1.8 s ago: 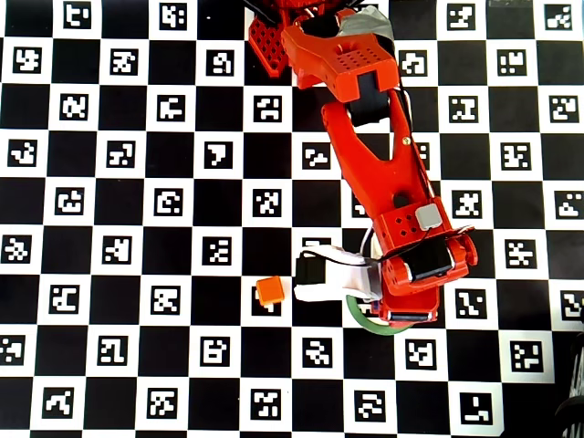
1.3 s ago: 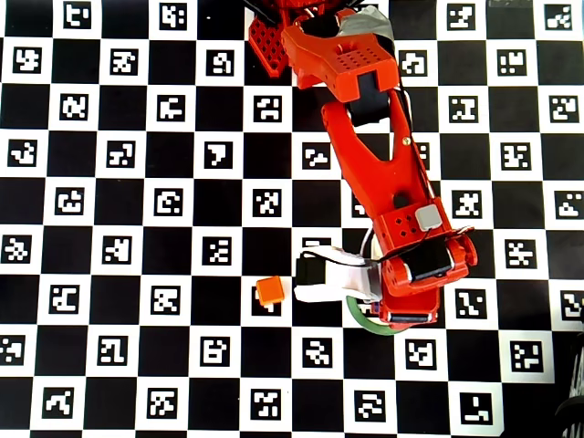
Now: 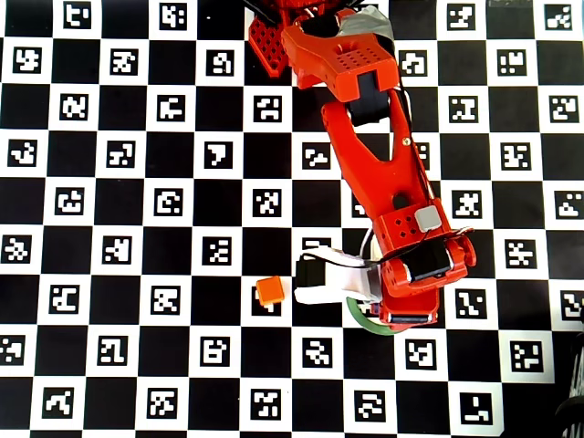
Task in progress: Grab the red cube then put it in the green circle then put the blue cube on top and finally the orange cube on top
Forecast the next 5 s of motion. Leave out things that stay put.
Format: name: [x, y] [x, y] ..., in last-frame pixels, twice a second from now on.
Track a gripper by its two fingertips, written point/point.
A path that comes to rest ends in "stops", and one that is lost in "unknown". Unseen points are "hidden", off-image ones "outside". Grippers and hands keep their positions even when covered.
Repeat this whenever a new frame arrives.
red robot gripper: [389, 288]/[391, 314] [389, 288]/[395, 333] [390, 283]/[398, 341] [392, 276]/[401, 342] [374, 259]/[381, 320] [349, 244]/[354, 301] [304, 243]/[309, 300] [277, 250]/[281, 306] [272, 260]/[275, 319] [268, 270]/[270, 332] [268, 274]/[270, 338]

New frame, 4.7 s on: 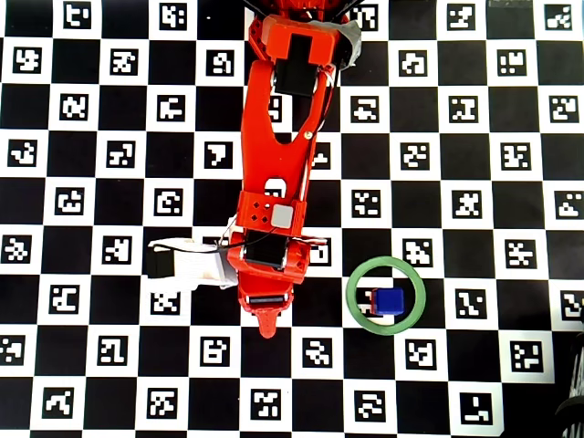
orange cube: hidden hidden hidden hidden hidden hidden hidden hidden [367, 270] [438, 257] hidden
red robot gripper: [266, 274]/[267, 337] [269, 275]/[271, 339] [271, 276]/[276, 342] [269, 277]/[281, 338] [268, 277]/[282, 330] [268, 274]/[278, 312] [272, 271]/[279, 296] [300, 267]/[307, 295] [368, 255]/[372, 287] [435, 247]/[437, 280] [416, 266]/[414, 297]

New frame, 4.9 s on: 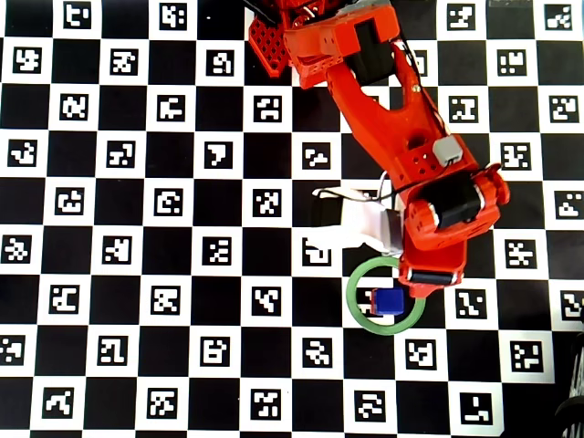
red robot gripper: [418, 262]/[415, 293] [411, 285]/[411, 314] [403, 290]/[404, 319] [398, 291]/[398, 321] [394, 291]/[394, 320] [394, 288]/[394, 317] [396, 287]/[396, 315] [396, 287]/[396, 315] [395, 286]/[399, 329] [393, 279]/[395, 338] [397, 263]/[399, 313]

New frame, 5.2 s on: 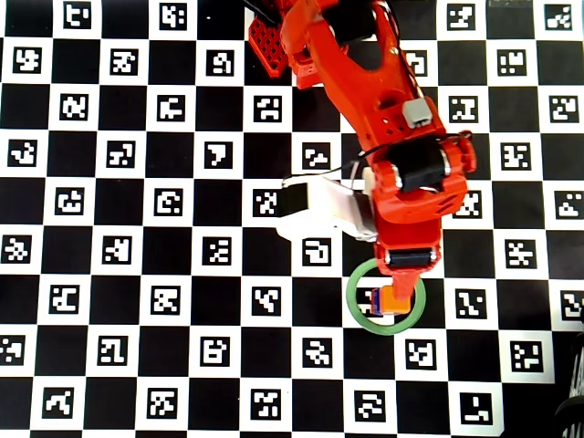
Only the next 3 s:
red robot gripper: [399, 255]/[401, 300] [333, 249]/[339, 271] [294, 233]/[302, 240] [297, 204]/[306, 207] [300, 182]/[307, 184] [302, 165]/[310, 166] [302, 162]/[310, 162]

